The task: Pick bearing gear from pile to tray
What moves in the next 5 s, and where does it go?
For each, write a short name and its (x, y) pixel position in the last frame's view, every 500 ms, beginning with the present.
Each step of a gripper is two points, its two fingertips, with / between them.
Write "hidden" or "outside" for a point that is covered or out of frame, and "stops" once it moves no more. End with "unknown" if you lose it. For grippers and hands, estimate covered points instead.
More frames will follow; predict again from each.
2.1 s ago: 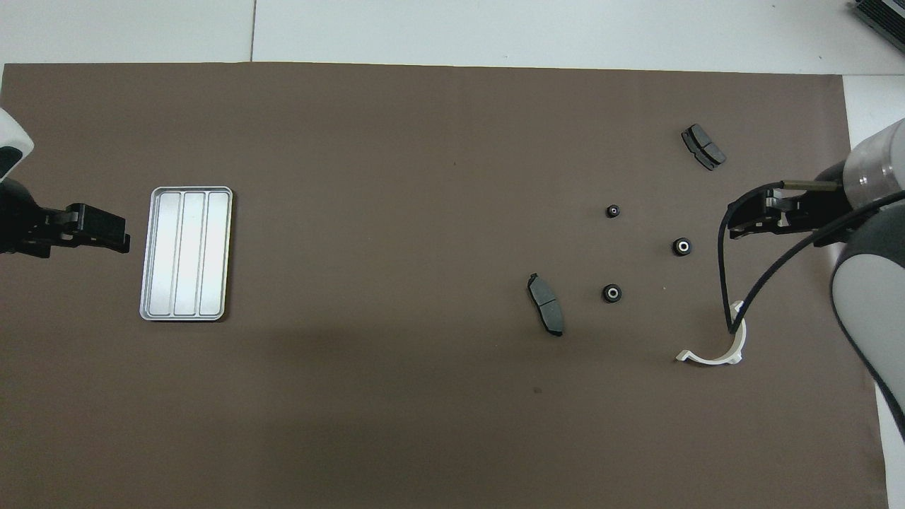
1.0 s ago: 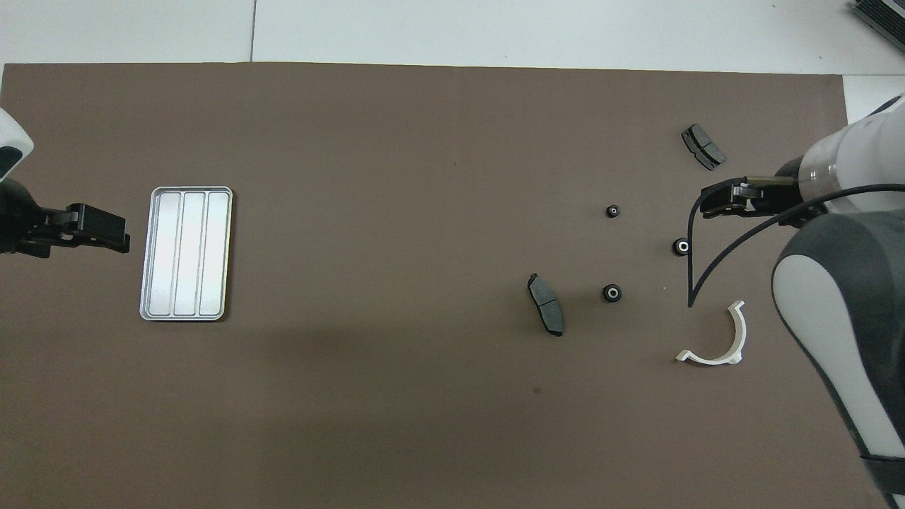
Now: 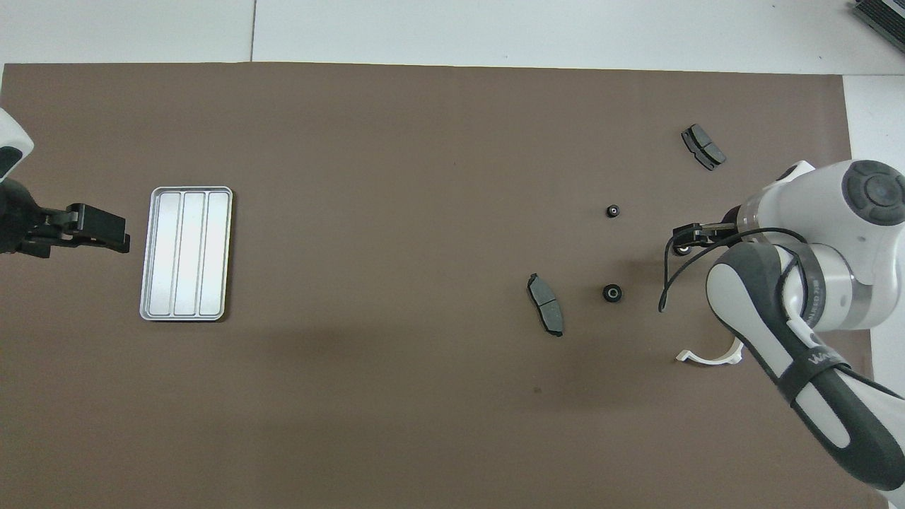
black bearing gear: (682, 246) (682, 246) hidden hidden hidden hidden hidden hidden hidden (421, 271) (421, 271)
robot's left gripper: (120, 242)/(44, 248) (120, 242)/(44, 248) (120, 242)/(44, 248) (120, 242)/(44, 248) (120, 242)/(44, 248) (120, 242)/(44, 248) (120, 242)/(44, 248) (124, 243)/(48, 249) (123, 244)/(47, 249) (200, 218)/(128, 233) (363, 228)/(303, 242)
robot's right gripper: (733, 241)/(681, 241) (713, 241)/(665, 241) (702, 247)/(666, 248) (691, 246)/(673, 246) (642, 227)/(623, 227) (550, 235)/(531, 232) (480, 248)/(461, 244) (435, 270)/(417, 266) (438, 276)/(409, 269) (490, 255)/(442, 241) (580, 264)/(528, 255)

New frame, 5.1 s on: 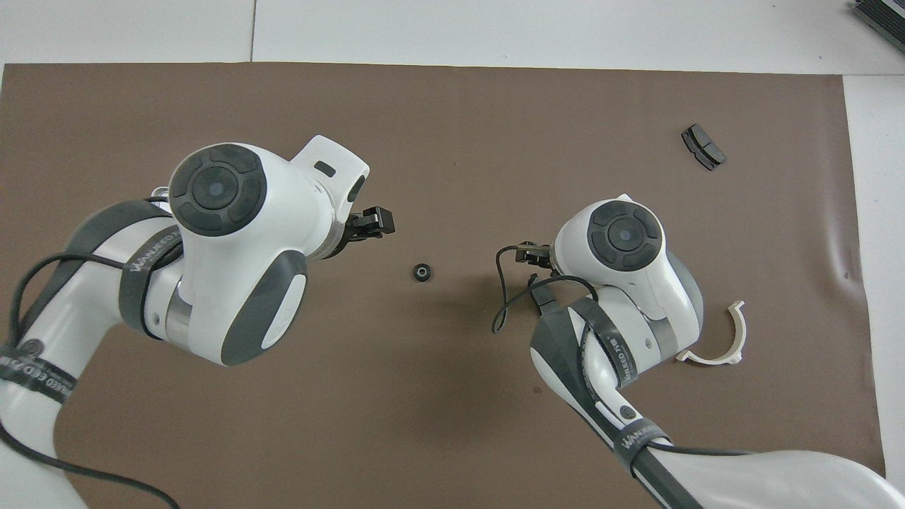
black bearing gear: (421, 271) (421, 271) hidden hidden hidden hidden hidden hidden (165, 242) (165, 242) hidden
black bearing gear: hidden (611, 293) (611, 293) (611, 293) hidden hidden hidden hidden hidden hidden (426, 257)
robot's left gripper: (375, 227)/(316, 241) (441, 255)/(390, 261) (446, 263)/(400, 267) (437, 272)/(410, 274) (433, 273)/(415, 274) (421, 273)/(403, 274) (310, 213)/(289, 216) (160, 221)/(140, 219) (170, 246)/(139, 243) (186, 222)/(148, 220) (325, 214)/(287, 218)
robot's right gripper: (587, 266)/(535, 258) (624, 274)/(574, 271) (635, 290)/(588, 289) (632, 293)/(599, 291) (617, 292)/(599, 291) (605, 267)/(587, 266) (545, 246)/(526, 244) (456, 254)/(437, 252) (439, 257)/(421, 254) (460, 255)/(414, 247) (539, 201)/(490, 190)

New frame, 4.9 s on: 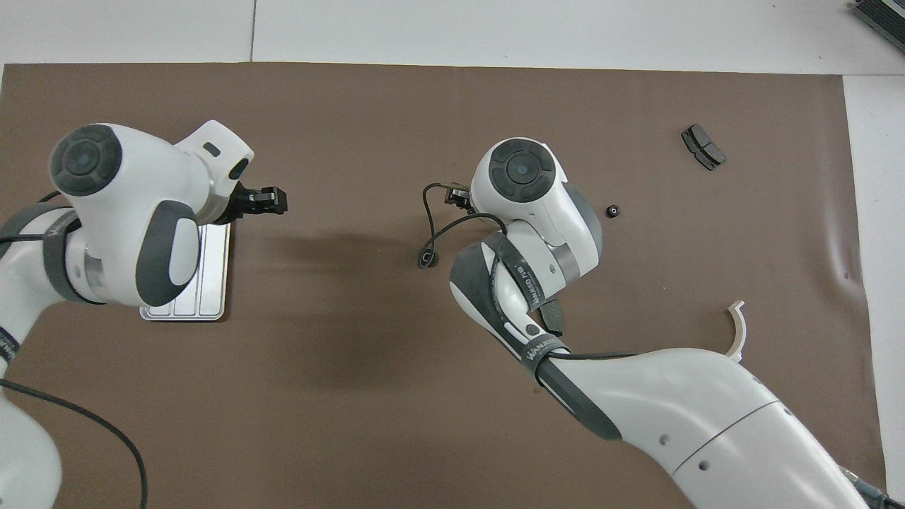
black bearing gear: (426, 257) (426, 257) (426, 257) (426, 257) hidden hidden hidden hidden (213, 211) (207, 218) hidden
small black bearing gear: (612, 211) hidden hidden (612, 211) hidden hidden hidden hidden hidden (426, 266) (426, 266)
robot's left gripper: (278, 205)/(240, 209) (400, 233)/(363, 237) (433, 236)/(404, 237) (433, 243)/(405, 244) (439, 250)/(410, 250) (435, 252)/(414, 252) (416, 244)/(398, 245) (280, 200)/(261, 201) (213, 209)/(196, 209) (223, 217)/(184, 214) (305, 183)/(257, 188)
robot's right gripper: (514, 216)/(466, 204) (596, 197)/(546, 191) (639, 207)/(594, 207) (626, 209)/(599, 210) (617, 212)/(605, 212) (603, 205)/(590, 205) (569, 200)/(556, 199) (493, 233)/(480, 231) (440, 265)/(428, 263) (460, 244)/(422, 236) (581, 191)/(530, 173)

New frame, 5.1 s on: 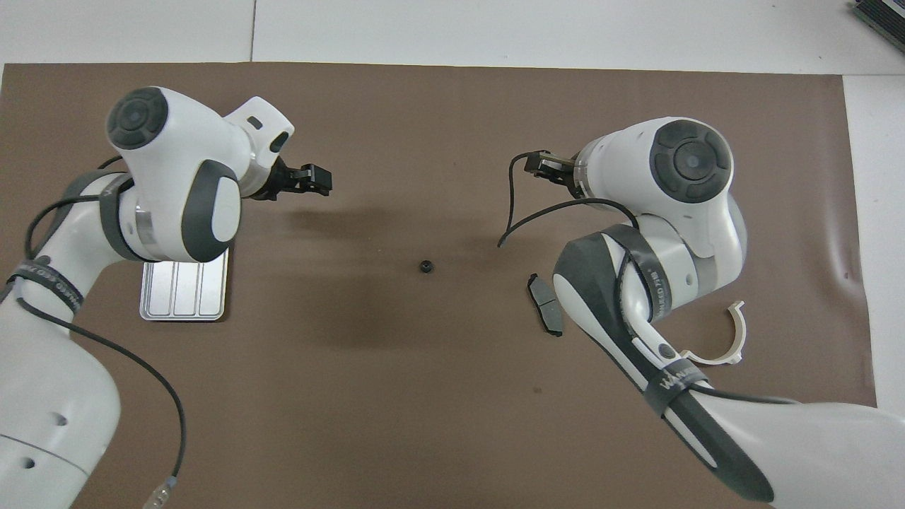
small black bearing gear: (426, 266) (426, 266) hidden hidden hidden hidden hidden hidden (158, 267) (152, 288) (156, 290)
robot's left gripper: (330, 188)/(282, 193) (438, 238)/(399, 240) (441, 264)/(412, 264) (439, 267)/(416, 266) (441, 264)/(423, 264) (438, 264)/(425, 264) (399, 229)/(386, 230) (225, 204)/(211, 204) (161, 265)/(148, 263) (177, 267)/(146, 262) (251, 216)/(196, 217)
robot's right gripper: (598, 189)/(546, 171) (709, 194)/(645, 178) (771, 210)/(693, 203) (802, 224)/(719, 221) (802, 228)/(720, 225) (819, 241)/(737, 236) (832, 250)/(750, 246) (826, 251)/(748, 245) (826, 226)/(749, 221) stops

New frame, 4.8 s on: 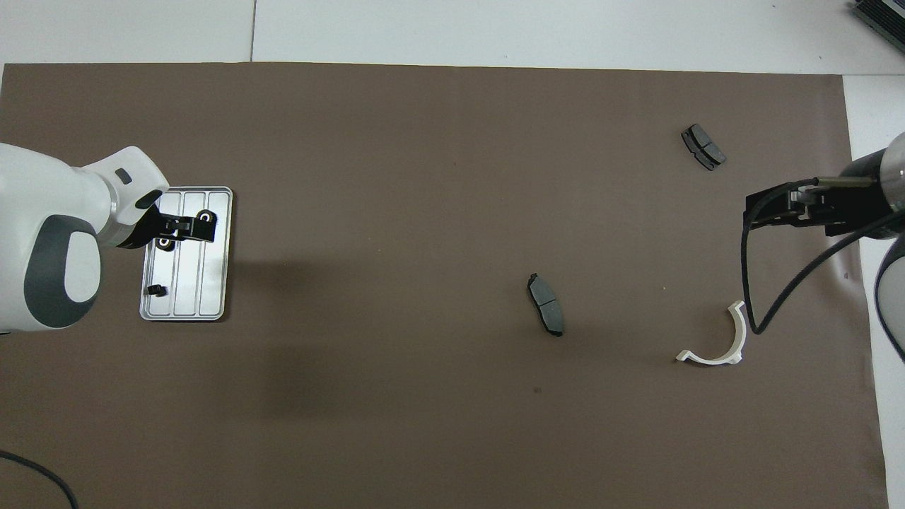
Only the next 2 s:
robot's left gripper: (206, 233)/(155, 230) (323, 220)/(267, 225) (295, 189)/(230, 195) (158, 169)/(84, 171) (76, 196)/outside

